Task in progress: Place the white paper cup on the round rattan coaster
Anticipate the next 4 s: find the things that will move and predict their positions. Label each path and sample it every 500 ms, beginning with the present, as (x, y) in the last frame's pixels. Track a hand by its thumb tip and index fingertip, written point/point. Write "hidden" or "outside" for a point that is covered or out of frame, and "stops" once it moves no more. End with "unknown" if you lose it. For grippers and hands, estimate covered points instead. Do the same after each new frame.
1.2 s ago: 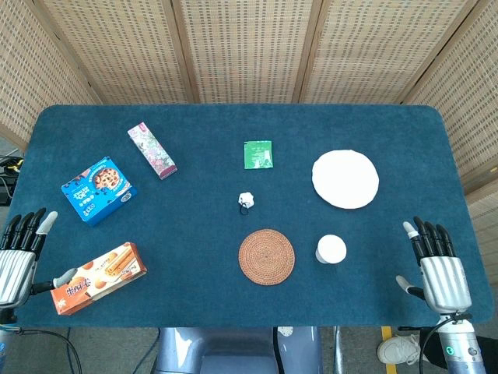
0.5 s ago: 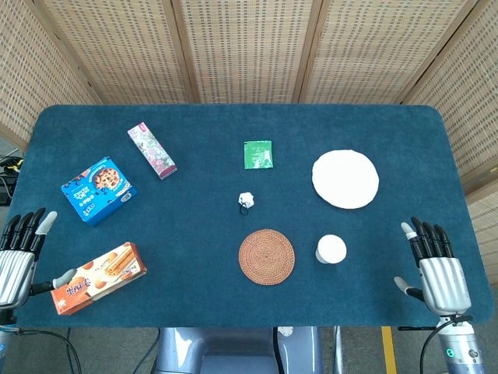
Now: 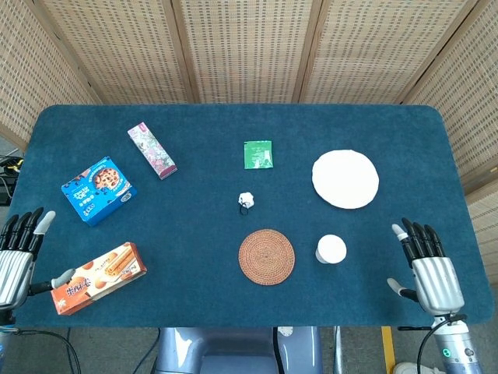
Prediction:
white paper cup: (331, 249) (331, 249) (331, 249) (331, 249) (326, 253) (304, 260) (278, 260) (268, 259) (272, 253)
right robot hand: (388, 280)/(393, 225) (356, 275)/(349, 231) (334, 272)/(323, 232) (333, 270)/(322, 231) (335, 269)/(326, 235) (315, 271)/(306, 241) (290, 271)/(279, 241) (279, 270)/(268, 239) (301, 261)/(289, 215)

